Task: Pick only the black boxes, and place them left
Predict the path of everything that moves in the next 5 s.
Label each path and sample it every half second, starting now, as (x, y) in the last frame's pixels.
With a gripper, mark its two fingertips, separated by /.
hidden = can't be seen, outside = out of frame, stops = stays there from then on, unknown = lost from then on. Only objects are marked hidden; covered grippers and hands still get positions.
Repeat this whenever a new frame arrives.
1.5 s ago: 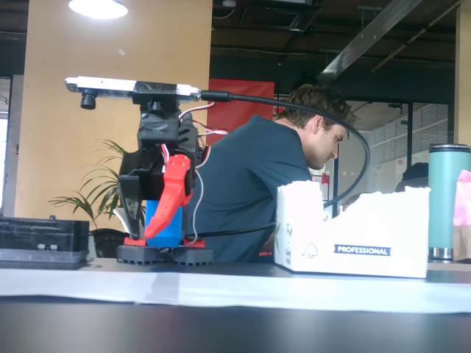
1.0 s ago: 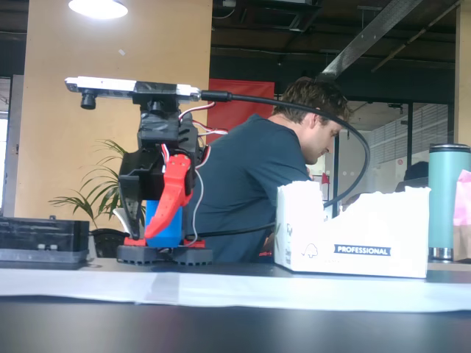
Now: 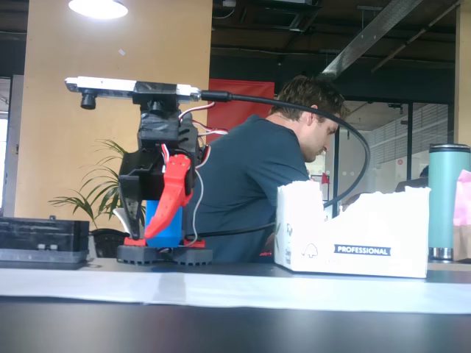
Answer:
black and white box: hidden hidden hidden hidden hidden hidden hidden (3, 238) (13, 232) (66, 194) (211, 101)
gripper: (142, 249)/(142, 249) (142, 249)/(142, 249) (142, 240)/(170, 240) (133, 149)/(203, 163) (92, 86)/(195, 131) outside/(98, 145) outside/(39, 211) outside/(61, 263) outside/(5, 287) (29, 238)/(71, 244) (202, 128)/(239, 120)

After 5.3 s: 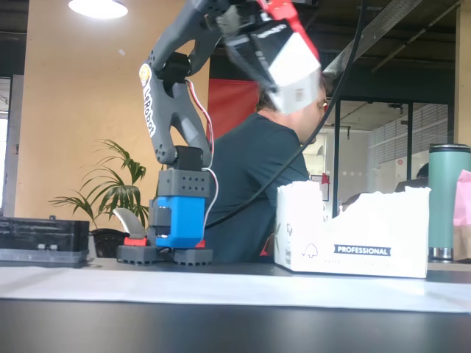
black and white box: (284, 68) (330, 93) (352, 118) (361, 158) (370, 199) (378, 240) stops
green cube: hidden hidden hidden hidden hidden (5, 269) (31, 270) (59, 270) (83, 271) (109, 272) (130, 273)
gripper: (284, 104)/(316, 92) (325, 126)/(351, 116) (345, 147)/(370, 140) (357, 185)/(381, 183) (357, 191)/(397, 190) (346, 169)/(399, 165) (296, 115)/(367, 108) (196, 91)/(286, 88) (103, 101)/(223, 106) (12, 117)/(144, 134) outside/(107, 162)

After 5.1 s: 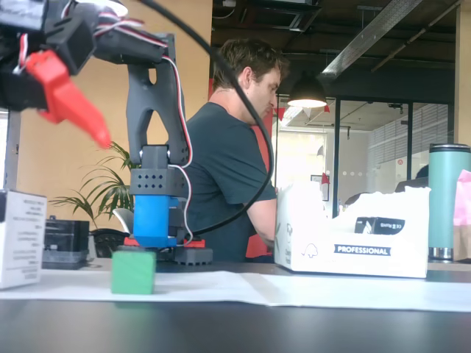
black and white box: (11, 239) (9, 239) (21, 221) (102, 144) (236, 60) (317, 66) (339, 114) (347, 185) (358, 240) stops
green cube: (134, 273) (163, 274) (193, 275) (226, 275) (253, 276) (275, 277) (296, 278) (314, 278) (336, 279) (353, 279) (371, 280)
orange cube: hidden hidden hidden hidden (1, 259) (10, 260) (28, 260) (44, 260) (63, 261) (79, 262) (95, 262)
gripper: outside/(95, 174) outside/(69, 284) outside/(19, 296) (73, 172)/(117, 175) (230, 94)/(267, 91) (314, 100)/(340, 93) (313, 147)/(335, 142) (326, 172)/(362, 170) (334, 153)/(381, 149) (278, 103)/(349, 111) (173, 84)/(266, 112)

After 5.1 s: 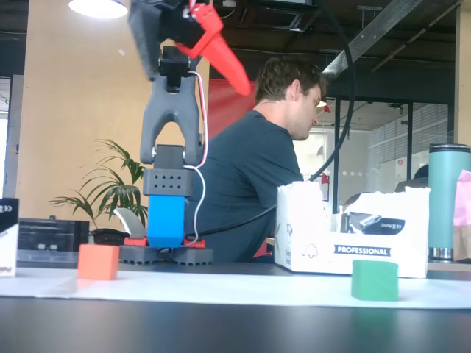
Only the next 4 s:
black and white box: (1, 238) (10, 238) (19, 238) (34, 239) (51, 239) (67, 240) (80, 240) (93, 230) (107, 215)
green cube: (375, 280) (398, 281) (414, 282) (430, 283) (447, 283) (465, 283) (470, 283) (470, 283) hidden
orange cube: (98, 263) (118, 263) (133, 263) (150, 264) (167, 264) (185, 265) (198, 265) (213, 266) (225, 266)
gripper: (159, 84)/(254, 115) (100, 96)/(202, 143) (38, 95)/(137, 158) (11, 131)/(121, 187) outside/(113, 201) (0, 194)/(117, 233) (32, 236)/(133, 258) (72, 273)/(115, 277) (93, 209)/(133, 215)

